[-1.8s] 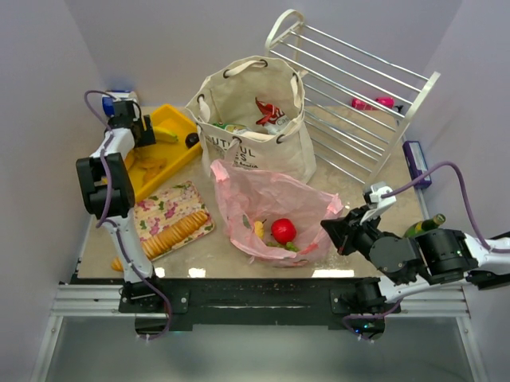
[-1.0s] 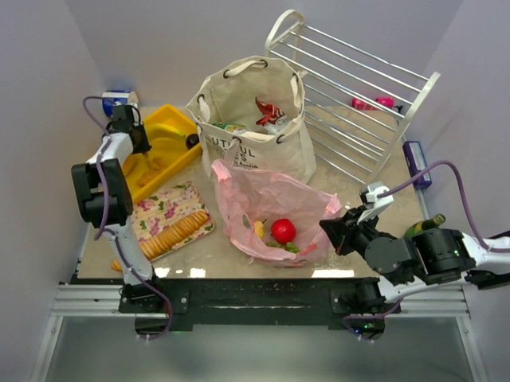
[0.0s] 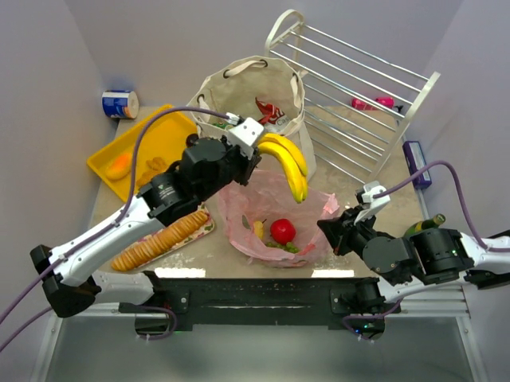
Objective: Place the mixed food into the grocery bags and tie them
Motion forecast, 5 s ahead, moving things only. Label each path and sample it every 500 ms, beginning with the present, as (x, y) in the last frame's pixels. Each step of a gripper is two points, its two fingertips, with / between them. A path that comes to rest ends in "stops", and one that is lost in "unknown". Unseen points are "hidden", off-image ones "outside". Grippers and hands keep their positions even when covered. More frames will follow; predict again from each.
yellow banana bunch: (287, 162) (288, 193) (290, 224) stops
knobbly orange-brown food piece: (151, 169) (151, 169) (151, 169) (151, 169) (151, 169) (151, 169) (150, 168) (157, 155) (213, 125) (284, 179) (273, 215)
robot's left gripper: (255, 151)/(259, 155) (255, 181)/(259, 185) (255, 184)/(272, 210) (219, 126)/(245, 145) (145, 152)/(170, 146) (142, 166)/(165, 160) (150, 165)/(163, 161) (150, 140)/(158, 138) (215, 110)/(225, 114) (289, 170)/(296, 178) (278, 185)/(297, 201)

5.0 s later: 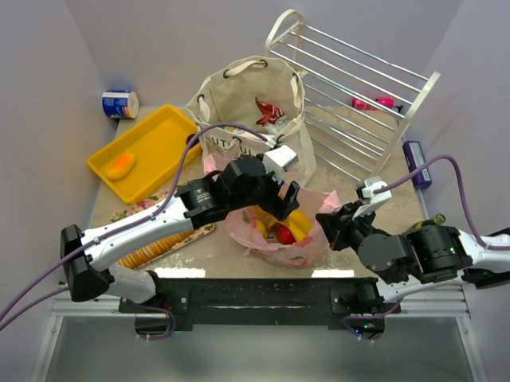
yellow banana bunch: (292, 223) (291, 221) (283, 225) (280, 226) hidden hidden hidden hidden hidden hidden hidden
knobbly orange-brown food piece: (272, 218) (285, 235) (279, 238) (277, 238) hidden hidden hidden hidden hidden hidden hidden
pink plastic bag: (275, 217) (273, 218) (270, 222) (270, 222) (263, 218) (268, 216) (274, 215) (279, 213) stops
robot's left gripper: (278, 185)/(298, 204) (229, 137)/(258, 152) (212, 177)/(240, 188) (222, 176)/(242, 183) (208, 159)/(208, 159) (187, 153)/(187, 153) (223, 173)/(223, 173) (224, 164)/(248, 178) (208, 121)/(238, 140) (166, 125)/(192, 130) (167, 134)/(193, 145)
robot's right gripper: (315, 214)/(316, 214) (318, 214)/(318, 214) (294, 208)/(295, 208) (297, 199)/(297, 199) (294, 166)/(295, 166) (326, 140)/(327, 140) (321, 158)/(321, 158) (287, 154)/(317, 140) (254, 162)/(278, 139) (214, 173)/(224, 139) (209, 168)/(209, 140)

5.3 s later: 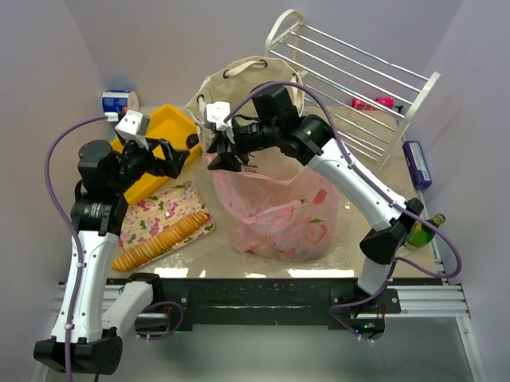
pink plastic bag: (279, 212) (279, 212) (282, 212) (285, 212) (287, 213) (287, 213) (285, 212) (279, 210) (274, 209) (271, 208) (271, 203)
robot's left gripper: (160, 140)/(188, 150) (175, 142)/(198, 164) (224, 146)/(231, 178) (251, 149)/(254, 180) (265, 168)/(266, 194) (271, 196)/(271, 196) (252, 186)/(252, 186) (241, 178)/(241, 178) (235, 180)/(235, 180) (233, 181)/(233, 181) (231, 175)/(231, 175)
robot's right gripper: (209, 166)/(208, 152) (214, 155)/(214, 155) (235, 148)/(235, 148) (244, 159)/(245, 158) (249, 155)/(249, 155) (251, 152)/(252, 152) (301, 130)/(330, 110) (301, 165)/(322, 141) (299, 151)/(319, 125) (303, 160)/(323, 137) (306, 144)/(306, 144)

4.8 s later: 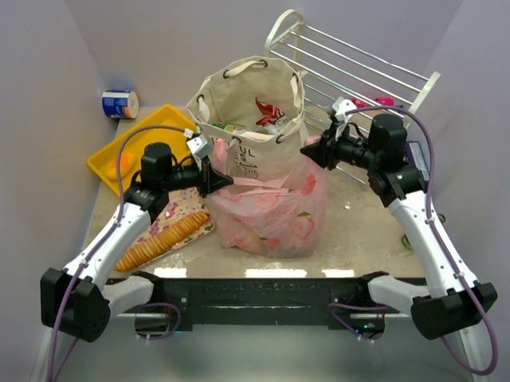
yellow banana bunch: hidden hidden hidden hidden (271, 216) (267, 218) (264, 219) stops
pink plastic bag: (269, 207) (275, 196) (273, 203) (270, 211) (266, 217) (264, 218) (261, 219) stops
robot's left gripper: (233, 180)/(233, 180) (224, 163)/(224, 163) (252, 178)/(252, 178) (270, 191)/(270, 191) (274, 194)/(273, 195) (261, 176)/(267, 198) (257, 170)/(266, 193) (265, 173)/(271, 195) (270, 171)/(275, 191) (274, 178)/(276, 182) (268, 175)/(268, 175)
robot's right gripper: (301, 149)/(304, 145) (327, 139)/(327, 139) (291, 170)/(291, 170) (261, 175)/(262, 174) (258, 172)/(258, 172) (261, 173)/(261, 173) (255, 177)/(255, 177) (252, 171)/(253, 169) (252, 164)/(254, 162) (250, 161)/(254, 157) (272, 158)/(289, 139)

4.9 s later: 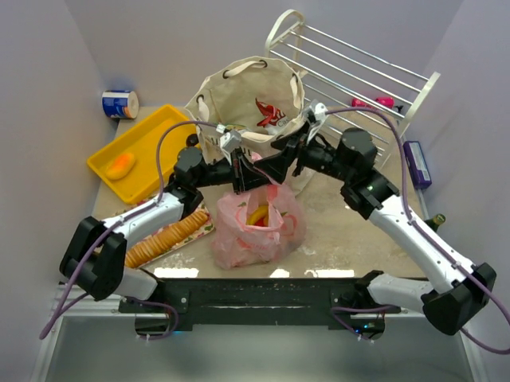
yellow banana bunch: (261, 220) (257, 218) (252, 215) (247, 213) (250, 211) (261, 210) (277, 212) (276, 213) (273, 215) (271, 216) (267, 219)
pink plastic bag: (259, 222) (256, 220) (252, 217) (249, 215) (247, 213) (255, 209) (272, 205) (271, 208) (269, 211) (267, 214) (265, 219)
robot's left gripper: (272, 179)/(272, 179) (262, 173)/(262, 173) (260, 169)/(260, 169) (258, 165)/(258, 165) (257, 165)/(257, 165) (276, 167)/(277, 169) (244, 141)/(261, 162) (251, 163)/(265, 182) (266, 177)/(267, 180) (264, 175)/(264, 175) (262, 179)/(263, 183)
robot's right gripper: (255, 163)/(271, 144) (266, 194)/(283, 174) (255, 185)/(275, 172) (237, 189)/(257, 177) (252, 174)/(257, 172) (276, 179)/(276, 179) (294, 187)/(295, 187) (294, 190)/(295, 190) (290, 191)/(290, 191) (281, 197)/(281, 197) (269, 207)/(270, 207)

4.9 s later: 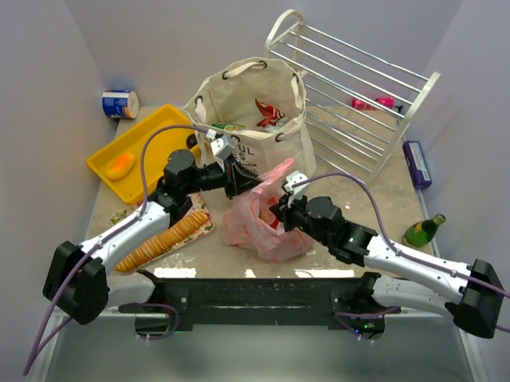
yellow banana bunch: (268, 218) (263, 225) stops
robot's left gripper: (263, 180)/(263, 181) (253, 176)/(261, 197) (248, 169)/(258, 194) (231, 166)/(246, 192) (227, 171)/(241, 196) (235, 174)/(246, 201) (241, 167)/(253, 192) (249, 179)/(253, 188) (253, 189)/(253, 189) (255, 192)/(255, 192) (255, 193)/(255, 193)
robot's right gripper: (270, 207)/(270, 207) (269, 207)/(269, 206) (267, 204)/(268, 204) (264, 204)/(265, 203) (261, 204)/(261, 204) (261, 203)/(261, 203) (261, 203)/(261, 203) (260, 205)/(260, 204) (252, 193)/(268, 176) (251, 175)/(259, 169) (241, 174)/(250, 165)

